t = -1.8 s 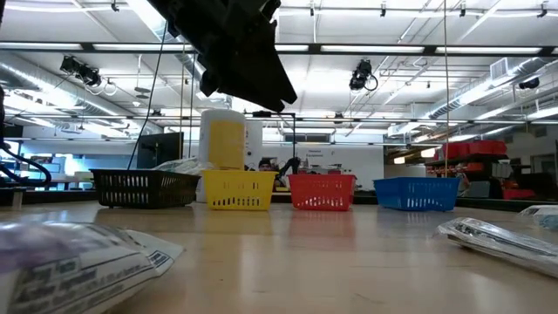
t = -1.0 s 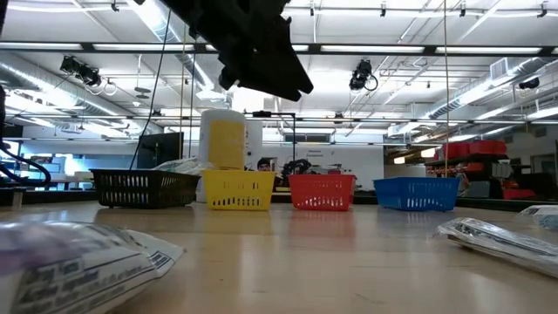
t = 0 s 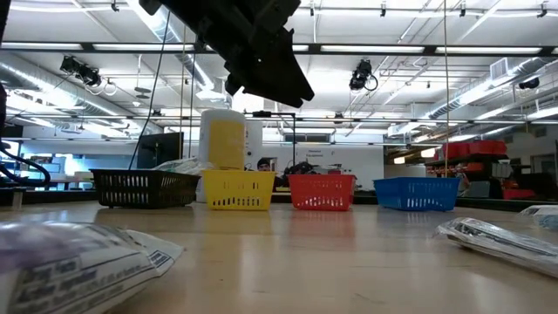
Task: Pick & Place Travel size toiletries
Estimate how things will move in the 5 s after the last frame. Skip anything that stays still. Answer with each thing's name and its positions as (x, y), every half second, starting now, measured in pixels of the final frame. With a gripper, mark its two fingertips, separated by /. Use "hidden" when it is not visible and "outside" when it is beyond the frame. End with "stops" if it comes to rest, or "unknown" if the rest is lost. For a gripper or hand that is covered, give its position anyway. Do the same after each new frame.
white plastic-wrapped tube: hidden hidden (532, 156) (493, 170) (453, 184) (417, 197) hidden hidden hidden hidden hidden
robot's right gripper: outside outside outside (444, 119)/(445, 119) (413, 158)/(413, 158) (415, 179)/(419, 177) (392, 162)/(395, 165) (431, 151)/(429, 159) (477, 170)/(476, 178) outside outside

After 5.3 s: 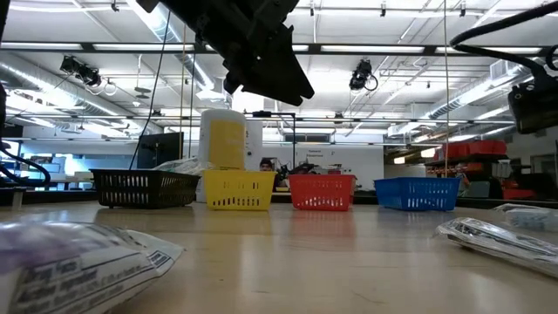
plastic-wrapped toothbrush: (537, 218) (536, 218) (531, 218) (485, 196) (420, 107) (404, 16) (383, 5) (329, 30) (260, 76) (191, 121) (169, 149)
robot's left gripper: (301, 101)/(312, 94) (301, 101)/(312, 94) (301, 102)/(312, 94) (301, 101)/(312, 94) (322, 82)/(331, 68) (351, 24)/(360, 3) outside outside (327, 67)/(330, 64) (190, 135)/(193, 135) (138, 174)/(141, 175)
robot's right gripper: outside outside outside (519, 225)/(519, 225) (386, 92)/(386, 94) outside outside outside (352, 13)/(352, 24) (395, 42)/(390, 56) (399, 49)/(393, 63)

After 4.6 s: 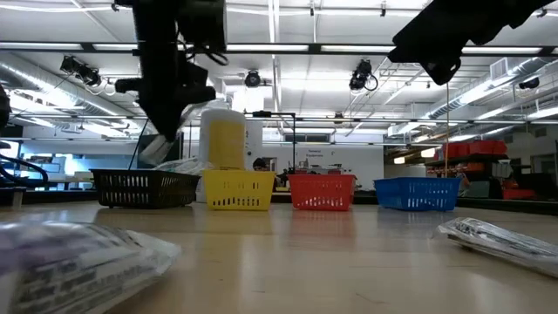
plastic-wrapped toothbrush: (173, 133) (168, 155) (165, 172) stops
metallic toiletry in clear wrapper: (504, 245) (504, 245) (504, 245) (504, 245) (504, 245) (504, 245) (504, 245) (503, 248) (495, 249) (488, 248) (472, 247)
robot's left gripper: (169, 140)/(171, 141) (137, 188)/(140, 189) (136, 186)/(147, 190) (198, 123)/(207, 124) (252, 40)/(257, 28) (257, 64)/(260, 52) (264, 77)/(269, 60) (270, 74)/(273, 57) stops
robot's right gripper: (396, 43)/(391, 57) (399, 51)/(394, 64) (399, 51)/(394, 64) (400, 51)/(395, 65) (404, 49)/(399, 64) (437, 64)/(417, 79) outside/(491, 157) (531, 203)/(451, 203) (500, 246)/(427, 237) (488, 137)/(416, 141) (485, 256)/(417, 242)

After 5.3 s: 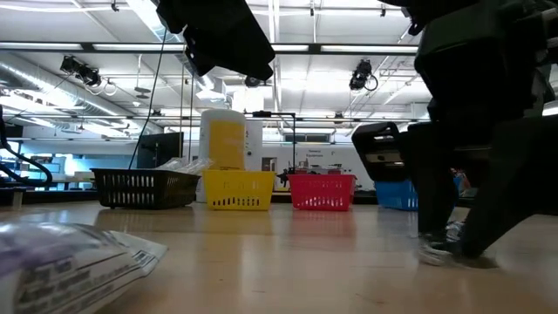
metallic toiletry in clear wrapper: (447, 244) (346, 140) (322, 149) hidden hidden hidden hidden hidden hidden hidden hidden
robot's left gripper: (270, 74)/(272, 58) (273, 74)/(275, 61) (274, 74)/(275, 63) (271, 76)/(271, 64) (279, 67)/(281, 54) stops
robot's right gripper: (474, 261)/(434, 253) (352, 151)/(344, 150) (308, 138)/(311, 137) (317, 176)/(323, 174) (302, 143)/(305, 149) (337, 107)/(330, 123) (354, 98)/(343, 115) (354, 99)/(343, 115) (356, 101)/(342, 114) (356, 101)/(342, 114) (361, 99)/(345, 112)

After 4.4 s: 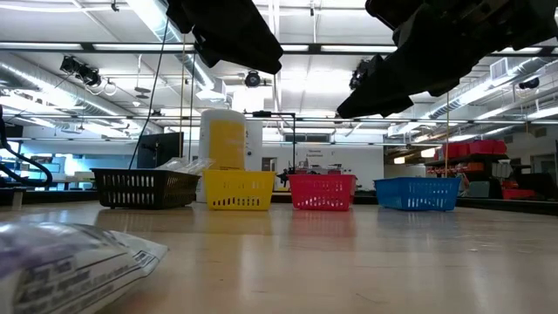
wrapped purple-and-white toothpaste tube: (65, 267) (65, 267) (65, 267) (65, 267) (62, 267) (58, 268) (66, 271) (74, 275) (65, 276) (59, 277) (59, 277)
robot's left gripper: (279, 68)/(280, 55) (279, 68)/(280, 55) (292, 43)/(294, 20) (150, 67)/(93, 40) (168, 165)/(34, 149) (151, 288)/outside (141, 293)/outside (142, 294)/(135, 296) (171, 264)/(117, 284) (93, 172)/(9, 123) outside
robot's right gripper: (355, 101)/(342, 114) (356, 101)/(341, 113) (407, 77)/(378, 101) (383, 86)/(363, 106) (381, 83)/(362, 104) (381, 83)/(362, 104) (381, 83)/(362, 104) (381, 83)/(362, 104) (381, 83)/(362, 104) (383, 85)/(363, 105) (409, 79)/(381, 104)

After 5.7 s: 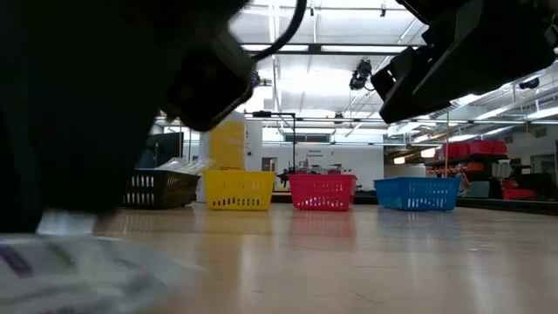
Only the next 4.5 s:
wrapped purple-and-white toothpaste tube: (66, 281) (85, 301) (153, 255) (262, 197) (315, 160) (336, 143) (338, 146) (365, 165) (404, 131) (420, 147)
robot's left gripper: outside/(38, 216) outside/(100, 283) (204, 270)/(207, 268) (282, 180)/(283, 179) (329, 138)/(330, 138) (342, 126)/(343, 126) (344, 126)/(346, 125) (340, 126)/(351, 124) stops
robot's right gripper: (419, 102)/(387, 118) (402, 96)/(372, 110) (403, 105)/(373, 117) (426, 136)/(405, 145) (352, 113)/(355, 124) (354, 120)/(355, 127) (356, 124)/(357, 126) (380, 145)/(380, 146) (415, 97)/(416, 97) (429, 150)/(432, 149)

